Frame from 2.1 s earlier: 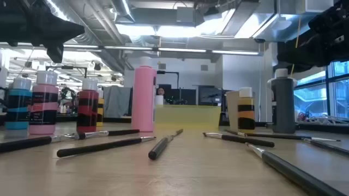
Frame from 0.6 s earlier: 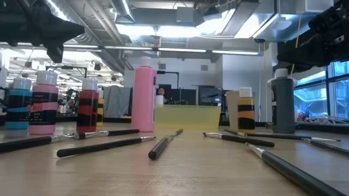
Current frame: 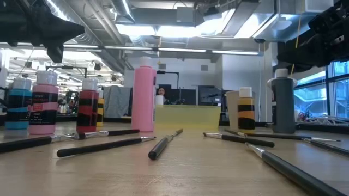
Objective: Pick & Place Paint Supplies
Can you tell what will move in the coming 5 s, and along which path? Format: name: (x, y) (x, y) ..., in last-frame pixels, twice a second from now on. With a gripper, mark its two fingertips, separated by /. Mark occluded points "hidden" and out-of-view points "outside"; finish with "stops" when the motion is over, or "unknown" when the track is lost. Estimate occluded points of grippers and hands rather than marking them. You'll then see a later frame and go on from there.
robot's left gripper: (85, 30)/(85, 30) (85, 30)/(85, 30) (85, 31)/(85, 30) (87, 33)/(86, 33) (88, 35)/(87, 30) (88, 33)/(87, 26) (88, 28)/(85, 19) (98, 5)/outside (120, 15)/(118, 12) (136, 44)/(137, 39) (150, 60)/(152, 55)
robot's right gripper: (278, 57)/(278, 57) (278, 56)/(278, 57) (277, 51)/(277, 51) (276, 44)/(276, 44) (281, 39)/(281, 39) (274, 37)/(272, 41) (275, 35)/(271, 41) (277, 28)/(272, 36) (276, 20)/(274, 29) (277, 16)/(275, 25) (277, 16)/(275, 25)

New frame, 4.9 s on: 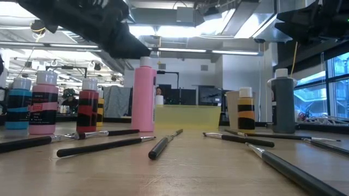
tall pink paint bottle: (144, 95) (144, 95) (144, 95) (144, 95) (144, 95) (144, 96) (143, 96) (145, 86) (146, 77) (156, 52) (163, 75)
robot's left gripper: (149, 58)/(151, 54) (151, 60)/(152, 55) (151, 59)/(152, 53) (149, 63)/(150, 57) (150, 71)/(152, 66) (149, 71)/(152, 67) (149, 71)/(151, 69) (149, 72)/(150, 70) (153, 55)/(155, 53) (161, 32)/(164, 30) (165, 57)/(168, 55)

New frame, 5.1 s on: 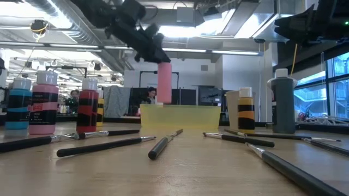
tall pink paint bottle: (164, 80) (157, 92) (158, 96) (156, 103) stops
robot's left gripper: (167, 63)/(170, 62) (159, 75)/(162, 74) (158, 78)/(161, 77) (159, 85)/(162, 85) (159, 87)/(163, 86) (159, 87)/(164, 85) (156, 79)/(161, 78) (143, 62)/(147, 56) (145, 32)/(146, 17) (125, 3)/outside outside
robot's right gripper: (275, 22)/(275, 29) (274, 24)/(274, 31) (274, 24)/(274, 31) (275, 23)/(275, 29) (275, 23)/(275, 29) (275, 23)/(275, 29) (275, 23)/(275, 30) (275, 23)/(275, 29) (275, 22)/(275, 29) (277, 17)/(275, 25) (280, 10)/(277, 19)

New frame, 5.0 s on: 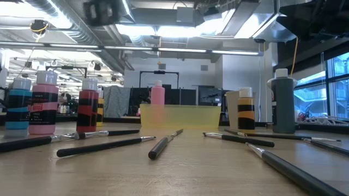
robot's left gripper: outside outside (91, 32)/(97, 18) (83, 61)/(88, 53) (96, 65)/(104, 61) (87, 93)/(95, 94) (90, 109)/(98, 112) (92, 116)/(98, 120) (79, 122)/(84, 127) (84, 127)/(91, 132) (84, 131)/(91, 136)
robot's right gripper: (280, 10)/(277, 19) (281, 28)/(273, 41) (323, 5)/(296, 26) outside/(301, 19) outside/(300, 17) (323, 1)/(295, 21) stops

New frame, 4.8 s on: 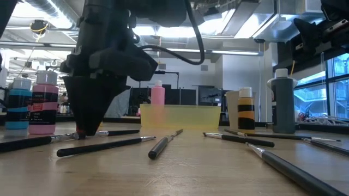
thick black paintbrush: (35, 142) (35, 142) (35, 142) (35, 142) (34, 135) (34, 128) (34, 126) (34, 126) (34, 126) (34, 128) (35, 129)
robot's left gripper: (83, 129)/(90, 134) (87, 132)/(94, 136) (84, 129)/(90, 134) (78, 133)/(85, 138) (77, 144)/(83, 150) (81, 148)/(83, 149) (83, 148)/(84, 149) (85, 148)/(86, 149) stops

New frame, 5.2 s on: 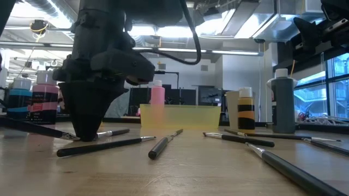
thick black paintbrush: (35, 129) (60, 131) (59, 132) (55, 135) (50, 138) (47, 140) stops
slim black paintbrush: (107, 134) (120, 134) (129, 133) stops
robot's left gripper: (88, 140)/(93, 142) (102, 140)/(108, 141) (101, 139)/(106, 141) (94, 139)/(100, 141) (97, 138)/(102, 140) (98, 138)/(106, 140) (97, 138)/(107, 141) (103, 125)/(112, 127) (96, 127)/(105, 131) (92, 136)/(101, 141) (96, 139)/(104, 143)

